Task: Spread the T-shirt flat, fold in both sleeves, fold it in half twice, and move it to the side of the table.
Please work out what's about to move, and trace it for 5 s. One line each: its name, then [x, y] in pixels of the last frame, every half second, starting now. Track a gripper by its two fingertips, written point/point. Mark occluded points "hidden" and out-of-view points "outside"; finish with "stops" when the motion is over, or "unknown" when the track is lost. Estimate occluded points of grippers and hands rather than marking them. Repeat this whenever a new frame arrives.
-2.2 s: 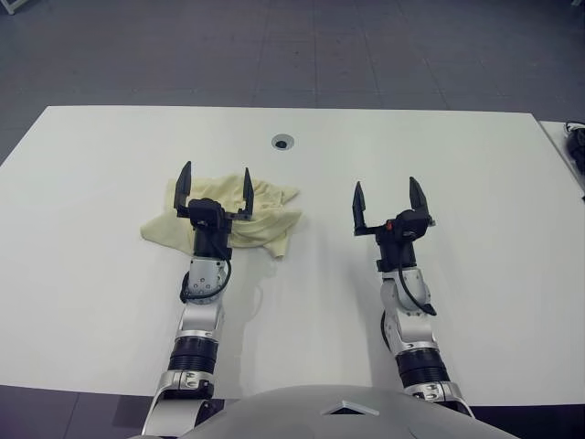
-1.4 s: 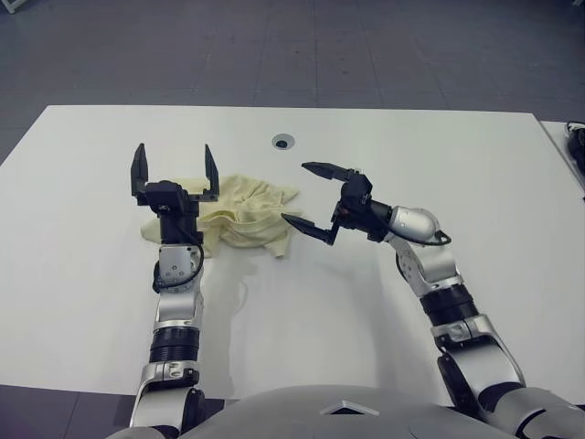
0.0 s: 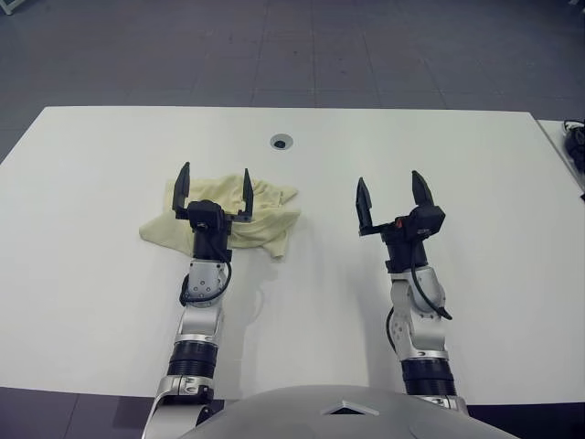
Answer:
pale yellow T-shirt: [229, 215] [229, 215] [229, 215] [229, 215] [229, 214] [229, 213] [237, 215] [249, 222] stops
left gripper: [188, 162]/[247, 168] [156, 155]/[219, 155] [139, 150]/[203, 147] [141, 151]/[203, 148] [141, 152]/[204, 148] [141, 152]/[204, 148] [135, 142]/[203, 146] [173, 176]/[231, 202] [246, 247]/[284, 281] [249, 243]/[288, 262] [252, 244]/[280, 254]
right gripper: [361, 177]/[414, 170] [335, 146]/[388, 122] [286, 216]/[296, 169] [277, 226]/[278, 190] [274, 221]/[275, 199] [277, 210]/[279, 198] [299, 207]/[299, 200] [330, 216]/[327, 208] stops

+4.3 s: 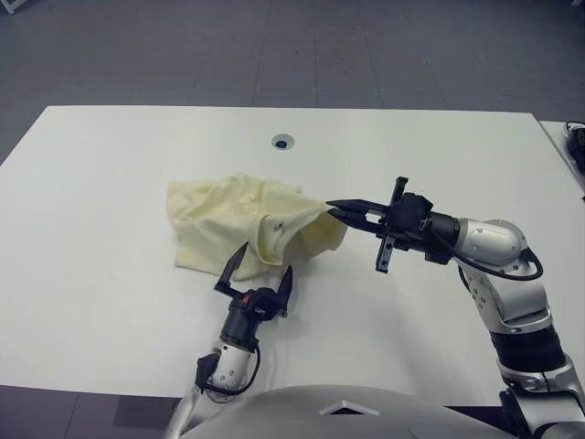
pale yellow T-shirt: [249, 225] [249, 225] [249, 225] [250, 227] [259, 231] [263, 254] [276, 276] [292, 157] [315, 100] [315, 180] [304, 242]
left gripper: [248, 242]/[291, 265] [251, 243]/[283, 257] [254, 244]/[276, 249] [260, 252]/[269, 257] [239, 255]/[238, 269] [210, 284]/[205, 297] [202, 290]/[198, 302] [214, 66]/[210, 81] [249, 41]/[248, 52] [250, 196]/[247, 205] [243, 295]/[237, 305]
right gripper: [327, 211]/[325, 202] [327, 214]/[325, 205] [327, 216]/[325, 208] [331, 216]/[329, 207] [354, 225]/[355, 217] [370, 262]/[368, 252] [400, 274]/[399, 263] [403, 110]/[409, 98] [408, 74]/[412, 64] [393, 186]/[393, 178] [380, 279]/[378, 271]

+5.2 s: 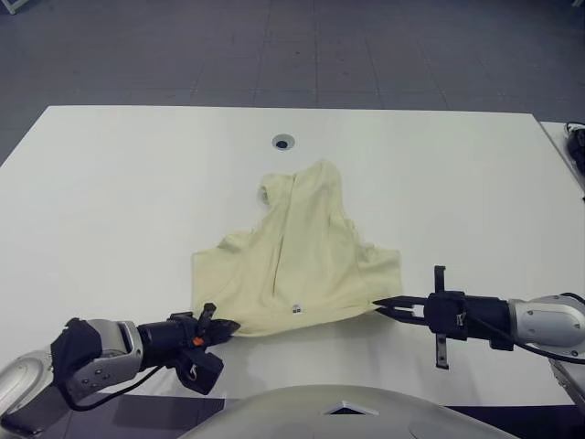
pale yellow T-shirt: [299, 262] [296, 287] [294, 304] [295, 306] [295, 308] [295, 309] [295, 309] [296, 313] [300, 320] stops
left gripper: [240, 325]/[233, 336] [243, 358]/[237, 373] [237, 360]/[237, 381] [219, 315]/[232, 343] [201, 269]/[227, 304] [192, 254]/[223, 292] [189, 258]/[220, 296] [187, 271]/[216, 312] [184, 291]/[211, 337] [171, 287]/[199, 332] [160, 282]/[188, 329]
right gripper: [376, 310]/[373, 302] [373, 345]/[371, 331] [373, 358]/[373, 338] [379, 337]/[384, 311] [385, 316]/[394, 284] [386, 302]/[395, 278] [387, 294]/[393, 285] [398, 309]/[401, 305] [413, 340]/[415, 335] [423, 350]/[424, 337] [431, 342]/[434, 313]

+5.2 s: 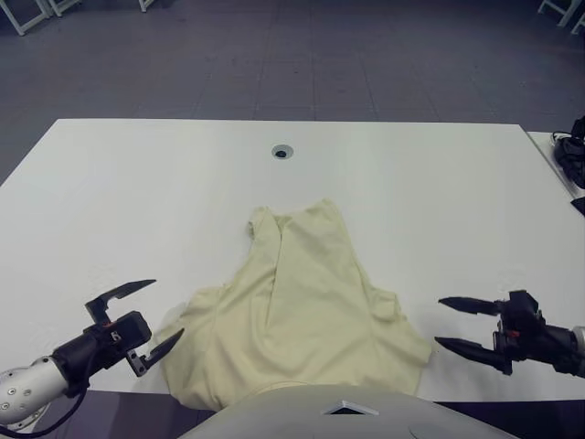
pale yellow T-shirt: [298, 323] [298, 323] [298, 321] [303, 316] [309, 311] [311, 311] [311, 311] [307, 309] stops
left gripper: [156, 280]/[184, 328] [195, 217]/[230, 258] [240, 182]/[269, 220] [225, 191]/[251, 230] [209, 199]/[234, 239] [207, 175]/[239, 215] [256, 201]/[278, 242] [242, 198]/[262, 240] [228, 204]/[248, 245] [228, 193]/[250, 236] [235, 168]/[261, 214]
right gripper: [434, 338]/[438, 301] [368, 245]/[392, 213] [344, 216]/[368, 179] [360, 213]/[373, 172] [377, 209]/[378, 165] [379, 216]/[386, 171] [379, 216]/[386, 171] [381, 218]/[388, 174] [386, 220]/[395, 177] [388, 214]/[400, 170] [388, 203]/[403, 157]

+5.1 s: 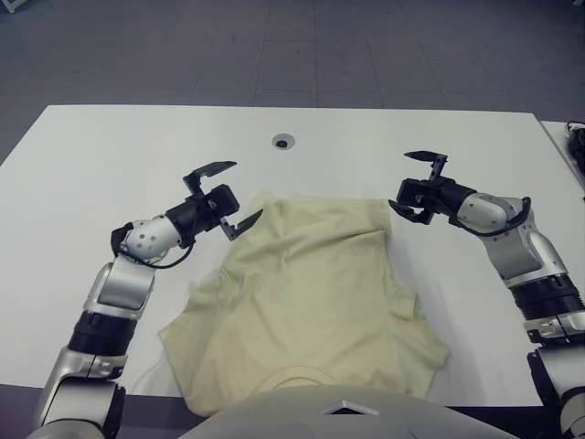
pale yellow T-shirt: [304, 306] [307, 304] [310, 302] [313, 299] [316, 294] stops
left gripper: [237, 163]/[263, 209] [239, 160]/[264, 204] [242, 158]/[264, 198] [243, 154]/[263, 191] [242, 150]/[266, 187] [229, 137]/[262, 173] [176, 82]/[246, 117] [175, 208]/[227, 214] [175, 334]/[207, 310] [178, 316]/[198, 299] [190, 315]/[194, 314]
right gripper: [388, 200]/[404, 155] [383, 197]/[397, 153] [378, 194]/[391, 152] [374, 192]/[386, 150] [374, 188]/[389, 146] [374, 172]/[403, 131] [390, 123]/[462, 81] [408, 155]/[477, 126] [426, 187]/[493, 170] [428, 183]/[497, 165] [425, 179]/[494, 160]

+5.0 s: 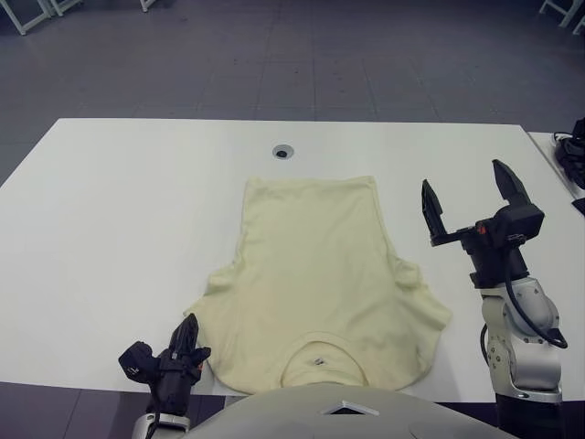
pale yellow T-shirt: [317, 292] [317, 292] [321, 291] [325, 290] stops
left gripper: [190, 315]/[194, 314] [189, 315]/[192, 315] [217, 303]/[221, 302] [248, 303]/[253, 303] [277, 319]/[281, 321] [280, 326]/[287, 331] [287, 333]/[305, 350] stops
right gripper: [425, 179]/[494, 160] [422, 178]/[490, 160] [418, 181]/[485, 161] [416, 182]/[481, 162] [415, 183]/[480, 163] [413, 185]/[477, 164] [411, 198]/[469, 178] [425, 252]/[466, 232] [439, 306]/[463, 286] [446, 315]/[459, 301] [444, 310]/[447, 305]

